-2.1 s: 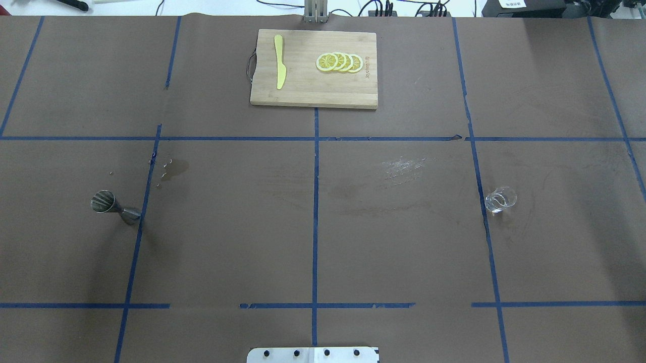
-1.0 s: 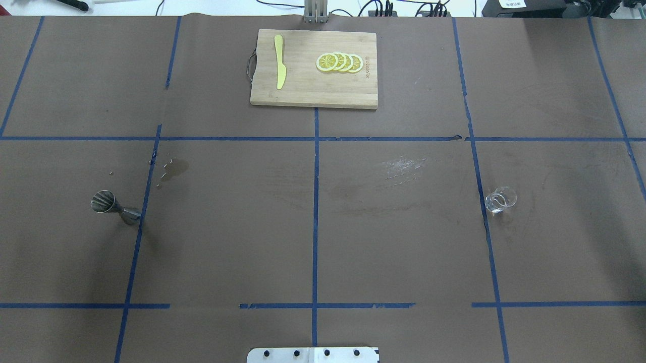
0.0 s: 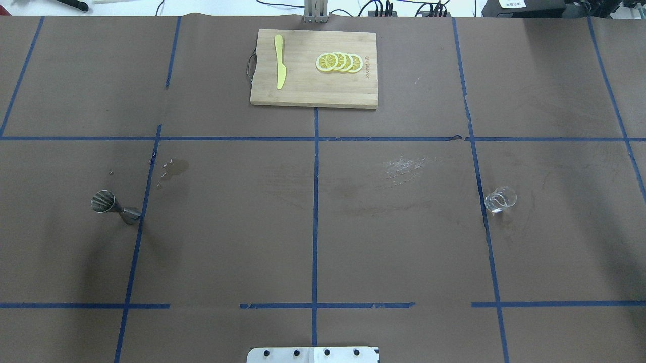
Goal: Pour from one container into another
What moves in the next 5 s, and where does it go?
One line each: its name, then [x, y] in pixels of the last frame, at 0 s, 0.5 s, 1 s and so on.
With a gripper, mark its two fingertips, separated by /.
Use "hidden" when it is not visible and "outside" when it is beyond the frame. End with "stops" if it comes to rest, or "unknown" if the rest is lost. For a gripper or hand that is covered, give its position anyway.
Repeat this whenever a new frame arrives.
robot's left gripper: outside outside outside outside outside/[27, 136] [35, 136]/[68, 150] [62, 158]/[97, 169] [69, 176]/[107, 185] [79, 189]/[117, 199] [91, 197]/[128, 206] [101, 201]/[135, 209]

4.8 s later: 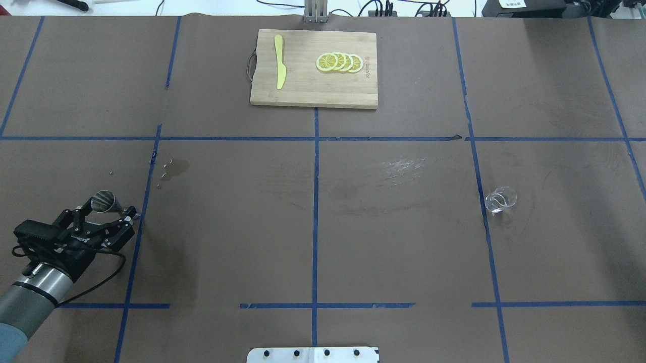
robot's left gripper: [97, 200]/[133, 209] [107, 201]/[136, 208] [114, 206]/[136, 211] stops

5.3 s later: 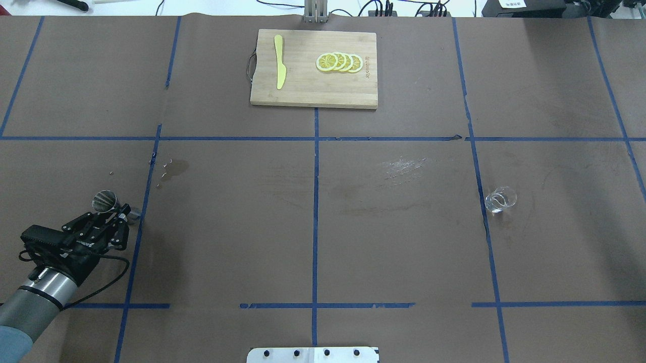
steel jigger: [115, 207] [114, 204] [113, 202] [115, 198] [118, 192] [129, 183] [165, 173] [233, 163] [284, 162] [319, 164] [327, 165]
robot's left gripper: [115, 204]/[129, 207] [119, 204]/[127, 206] [117, 202]/[125, 204] [122, 203]/[129, 206] [125, 194]/[131, 200] [132, 181]/[136, 189] [170, 171]/[173, 181] [241, 165]/[243, 174] [289, 164]/[291, 173] [320, 165]/[322, 175] [326, 166]/[329, 175]

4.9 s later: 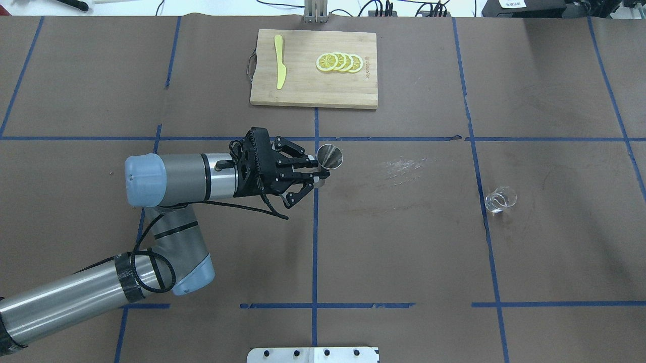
robot's right gripper: outside [574, 106]/[618, 110] [507, 128]/[550, 136] [480, 149]/[522, 157] [479, 168]/[520, 172] [482, 179]/[522, 183] [484, 188]/[523, 193] [485, 193]/[524, 197] [489, 193]/[517, 196] stops

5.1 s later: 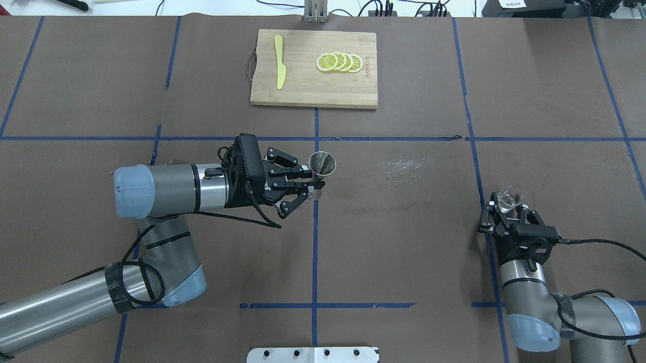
steel jigger: [320, 171] [319, 172] [318, 173] [314, 177] [312, 184] [321, 189] [326, 192] stops
small clear glass cup: [506, 201] [501, 194] [497, 188] [490, 181] [477, 173] [461, 167] [432, 151] [409, 141] [382, 140] [362, 149] [353, 166]
robot's left gripper: [321, 176]/[324, 185] [321, 176]/[324, 185] [321, 176]/[324, 185] [312, 181]/[315, 191] [313, 183]/[315, 193] [323, 190]/[325, 200] [327, 194]/[330, 203] stops
robot's right gripper: [494, 194]/[514, 196] [490, 191]/[512, 192] [480, 185]/[501, 184] [476, 176]/[498, 172] [461, 171]/[483, 164] [446, 163]/[470, 155] [413, 146]/[437, 138] [394, 136]/[419, 127] [371, 133]/[396, 122] [355, 147]/[378, 134] [348, 164]/[370, 151]

